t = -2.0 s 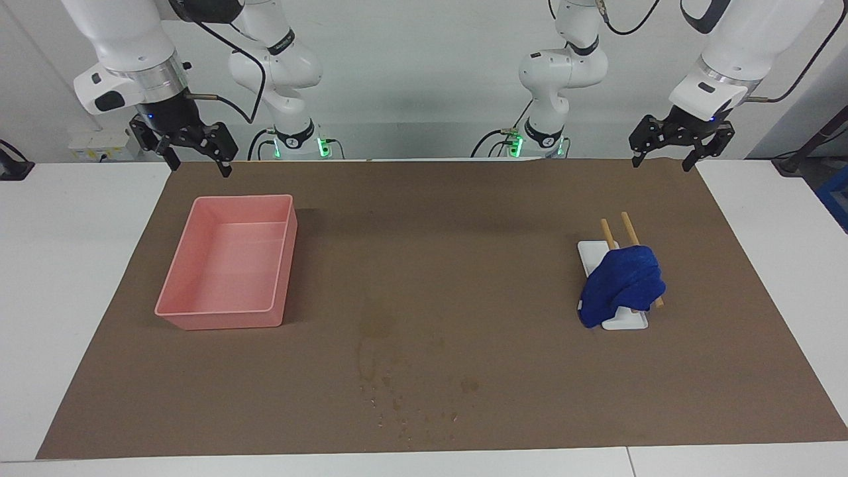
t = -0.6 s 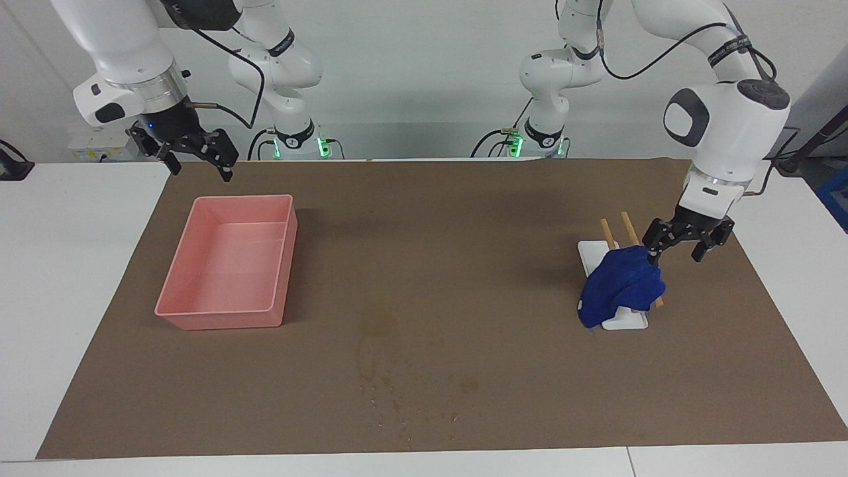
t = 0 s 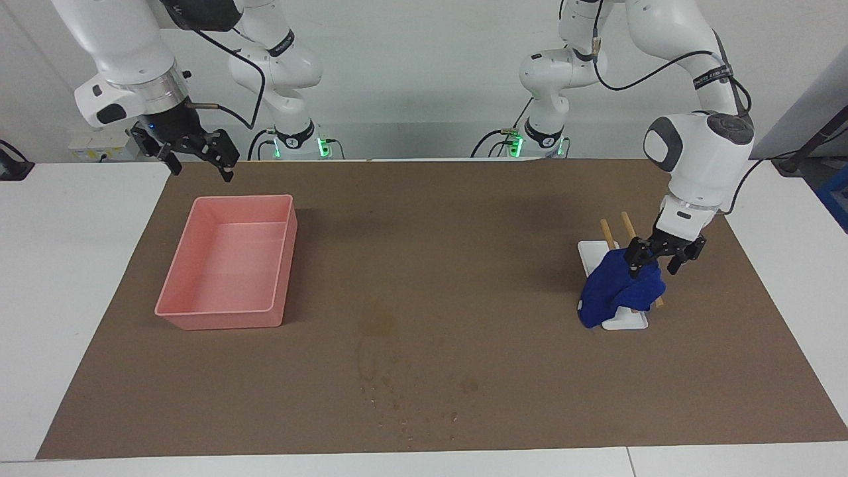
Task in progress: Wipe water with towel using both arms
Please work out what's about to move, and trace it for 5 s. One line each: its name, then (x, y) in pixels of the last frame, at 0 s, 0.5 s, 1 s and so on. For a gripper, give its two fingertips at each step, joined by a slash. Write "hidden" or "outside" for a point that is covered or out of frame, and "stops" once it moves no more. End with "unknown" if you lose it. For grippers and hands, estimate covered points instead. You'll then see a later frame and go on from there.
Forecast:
blue towel: (621, 284) (621, 285) (622, 281) (628, 272) (582, 244) (502, 230) (464, 223) (445, 217) (443, 216) (431, 209) (435, 196)
robot's left gripper: (637, 276)/(673, 272) (642, 278)/(664, 275) (653, 276)/(658, 276) (655, 261)/(659, 260) (605, 234)/(607, 231) (523, 219)/(522, 214) (491, 205)/(489, 200) (468, 197)/(466, 193) (468, 193)/(466, 188) (451, 182)/(449, 177) (449, 167)/(447, 163)
robot's right gripper: (179, 171)/(228, 178) (180, 171)/(228, 178) (180, 171)/(228, 178) (180, 171)/(229, 178) (181, 171)/(230, 178) (207, 170)/(253, 176) (275, 165)/(313, 174) (359, 167)/(381, 183) (403, 168)/(411, 195) (427, 166)/(432, 198) (428, 178)/(429, 208)

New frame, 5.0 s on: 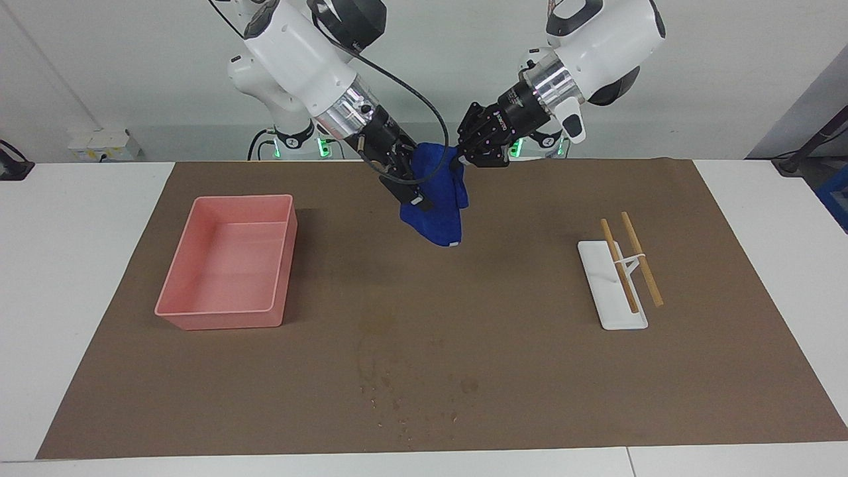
blue towel: (435, 196) (444, 200) (441, 201) (439, 205) (426, 230) (395, 290) (372, 336) (374, 353) (385, 341) (383, 311) (373, 285)
robot's left gripper: (449, 167)/(447, 163) (456, 175)/(454, 171) (454, 176)/(452, 172) (463, 186)/(452, 167) (540, 218)/(520, 191) (575, 222)/(588, 205) (599, 191)/(640, 186) (630, 172)/(676, 174) (622, 173)/(668, 176) (631, 174)/(677, 176) (623, 174)/(669, 176)
robot's right gripper: (428, 178)/(429, 208) (441, 187)/(442, 202) (441, 193)/(441, 198) (438, 196)/(438, 200) (426, 216)/(426, 220) (397, 287)/(398, 289) (362, 339)/(365, 341) (360, 363)/(362, 366) (383, 330)/(386, 333) (379, 300)/(382, 303) (369, 277)/(372, 279)

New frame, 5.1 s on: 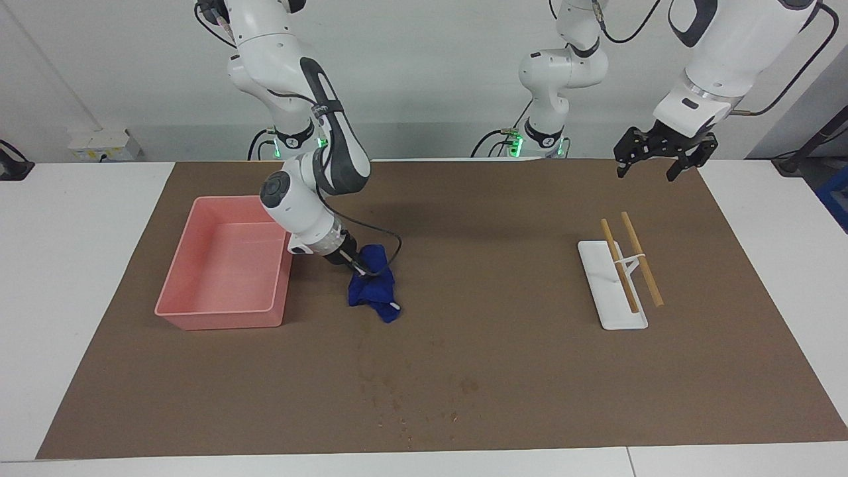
blue towel: (372, 282) (371, 278) (371, 311) (359, 363) (365, 367) (368, 323) (363, 284) (355, 262) (311, 233) (266, 215) (243, 225)
robot's right gripper: (368, 274)/(371, 277) (367, 270)/(369, 273) (367, 306)/(370, 308) (354, 361)/(357, 364) (359, 358)/(362, 360) (362, 312)/(364, 314) (356, 277)/(359, 280) (347, 251)/(350, 254) (311, 221)/(314, 223) (257, 206)/(261, 208) (226, 216)/(231, 218)

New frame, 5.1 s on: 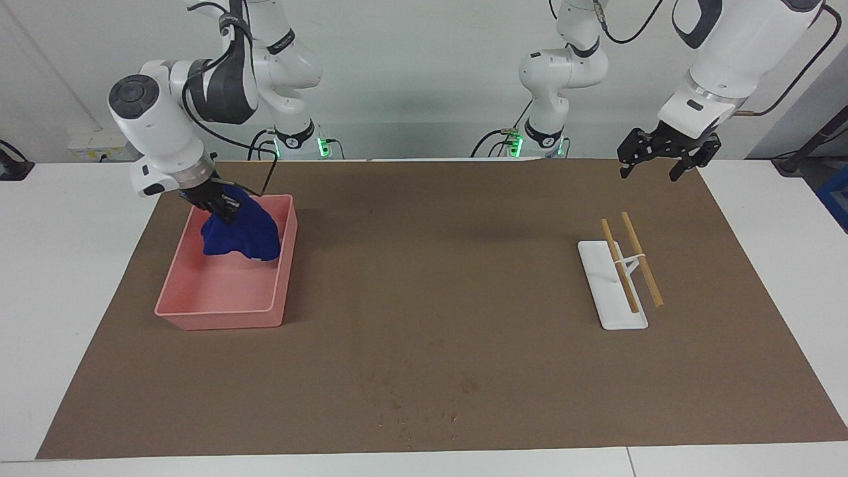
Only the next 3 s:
blue towel: (241, 227) (248, 243) (255, 245) stops
robot's right gripper: (224, 219)/(230, 220) (239, 238)/(243, 239) (234, 237)/(258, 242) (198, 218)/(239, 226) (173, 191)/(220, 199) (178, 166)/(227, 172) (179, 165)/(228, 171)

